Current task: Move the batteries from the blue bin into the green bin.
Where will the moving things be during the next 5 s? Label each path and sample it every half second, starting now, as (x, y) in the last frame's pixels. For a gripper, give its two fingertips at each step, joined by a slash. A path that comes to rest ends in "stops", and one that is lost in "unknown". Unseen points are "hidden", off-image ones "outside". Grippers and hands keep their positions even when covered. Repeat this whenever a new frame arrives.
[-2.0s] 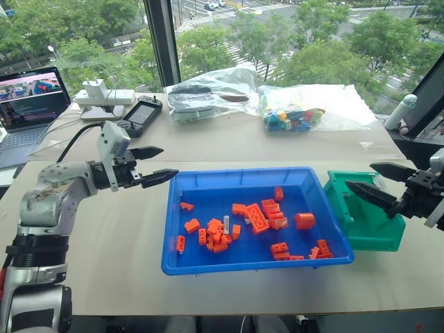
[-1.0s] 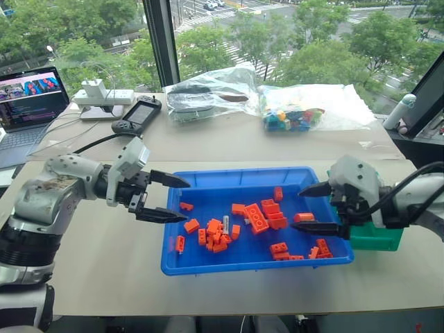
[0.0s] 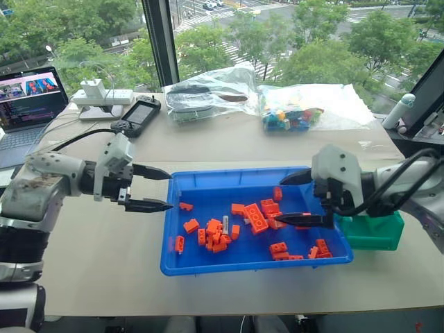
gray battery: hidden hidden hidden hidden (271, 215) (271, 215) (271, 215) (271, 215) (271, 215) (289, 204) (334, 177)
rounded orange block: (277, 223) (277, 223) (277, 223) (277, 223) (279, 219) (290, 200) (300, 187) hidden hidden hidden hidden
square orange block: (271, 210) (271, 210) (271, 210) (271, 208) (265, 202) (264, 200) (264, 200) (264, 200) (262, 199) stops
left gripper: (171, 177)/(173, 206) (176, 180)/(176, 210) (187, 186)/(184, 216) (190, 186)/(187, 217) (189, 186)/(186, 216) (192, 185)/(189, 216) stops
right gripper: (279, 183)/(274, 218) (281, 195)/(278, 229) (283, 206)/(283, 238) (281, 212)/(280, 236) (277, 211)/(278, 227) (291, 193)/(290, 207) (296, 186)/(294, 200) (278, 203)/(277, 219) (277, 207)/(274, 221) (290, 194)/(287, 207) (331, 171)/(332, 180)

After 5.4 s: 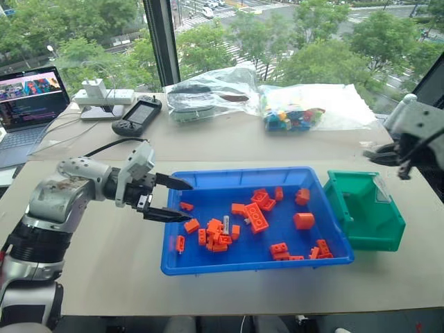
gray battery: (370, 155) (365, 180) (354, 203) hidden hidden (350, 200) (350, 200) hidden hidden hidden hidden
long orange block: (256, 218) (253, 217) (253, 217) (253, 217) (253, 217) (247, 219) (248, 218) (279, 192) (282, 194) (273, 201) hidden
left gripper: (194, 187)/(192, 219) (197, 183)/(197, 212) (198, 180)/(198, 207) (190, 185)/(191, 212) stops
right gripper: (364, 152)/(368, 159) (348, 155)/(345, 174) (300, 170)/(291, 200) (267, 185)/(250, 208) (268, 204)/(251, 217) (264, 209)/(243, 223) (259, 211)/(243, 230) (286, 185)/(273, 207) (299, 180)/(281, 196) (266, 197)/(252, 222) (255, 205)/(244, 232)

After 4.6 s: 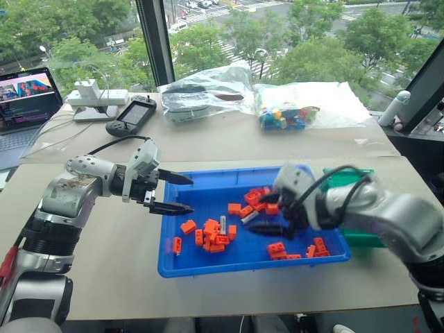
gray battery: (250, 217) (250, 217) (250, 223) (257, 216) (318, 164) (355, 194) hidden hidden (347, 196) stops
small orange block: (232, 232) (232, 232) (232, 232) (232, 232) (232, 232) (232, 232) (232, 232) (232, 232) (233, 232) (234, 232) (244, 222)
right gripper: (259, 200)/(246, 228) (254, 207)/(243, 232) (248, 214)/(241, 230) (253, 211)/(248, 220) (315, 161)/(308, 166) (357, 189)/(343, 194) (270, 189)/(264, 211) (228, 198)/(219, 221) (226, 206)/(219, 230) (231, 211)/(227, 234) (243, 216)/(238, 228)

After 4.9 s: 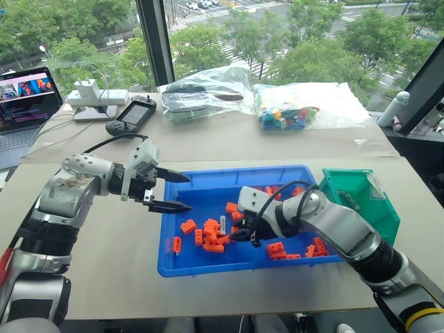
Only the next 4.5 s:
gray battery: (223, 225) (223, 225) (223, 225) (223, 225) (223, 226) (223, 226) (267, 177) (341, 197) (357, 211) (358, 219)
small orange block: (234, 231) (284, 188) hidden hidden hidden hidden (303, 207) stops
small orange block: (239, 216) (239, 216) (239, 216) (239, 216) hidden hidden (249, 218) stops
small orange block: (223, 240) (223, 240) (223, 240) (223, 240) (232, 244) (236, 244) stops
left gripper: (190, 180)/(192, 208) (191, 180)/(193, 208) (192, 179)/(194, 208) (190, 178)/(193, 206) (188, 179)/(190, 207) (189, 179)/(191, 207) (195, 178)/(197, 206) (207, 172)/(207, 200) (190, 154)/(199, 178) (166, 133)/(185, 152)
right gripper: (232, 225)/(229, 237) (283, 182)/(276, 193) (246, 195)/(240, 221) (226, 201)/(221, 229) (220, 211)/(217, 240) (221, 216)/(217, 238) (266, 169)/(259, 188) (349, 185)/(334, 198) (377, 179)/(354, 191) (390, 163)/(360, 175)

